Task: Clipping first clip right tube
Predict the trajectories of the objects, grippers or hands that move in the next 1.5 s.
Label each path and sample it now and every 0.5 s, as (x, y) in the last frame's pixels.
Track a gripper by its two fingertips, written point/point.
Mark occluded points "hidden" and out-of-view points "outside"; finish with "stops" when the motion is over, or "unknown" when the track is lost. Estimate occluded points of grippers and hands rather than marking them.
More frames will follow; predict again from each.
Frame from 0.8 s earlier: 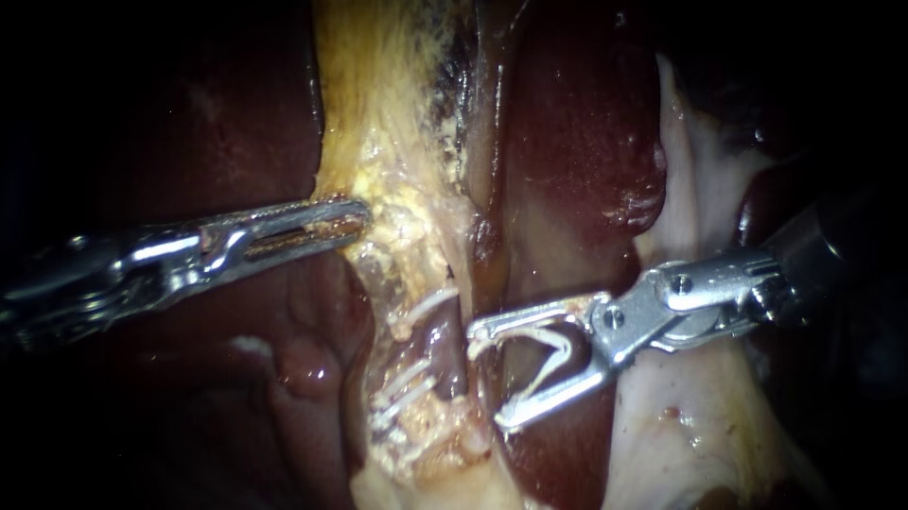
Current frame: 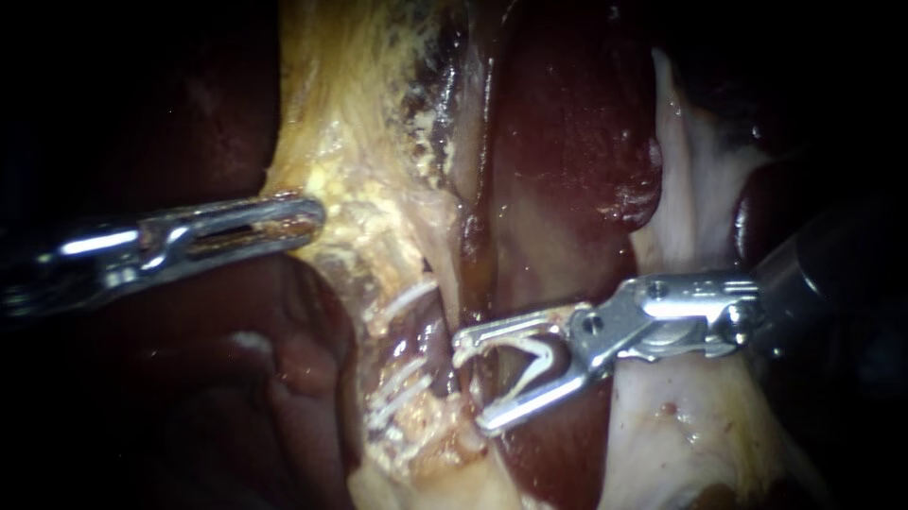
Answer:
white surgical clip: (511, 370) (494, 370) (477, 362) (477, 393)
yellowish gallbladder with ducts: (380, 191) (361, 194) stops
left gripper: (319, 205)/(318, 229) (285, 209)/(282, 234) (278, 211)/(275, 236) (278, 211)/(275, 237)
right gripper: (455, 340)/(481, 426) (444, 345)/(464, 418) (432, 339)/(446, 406) (425, 375)/(453, 441)

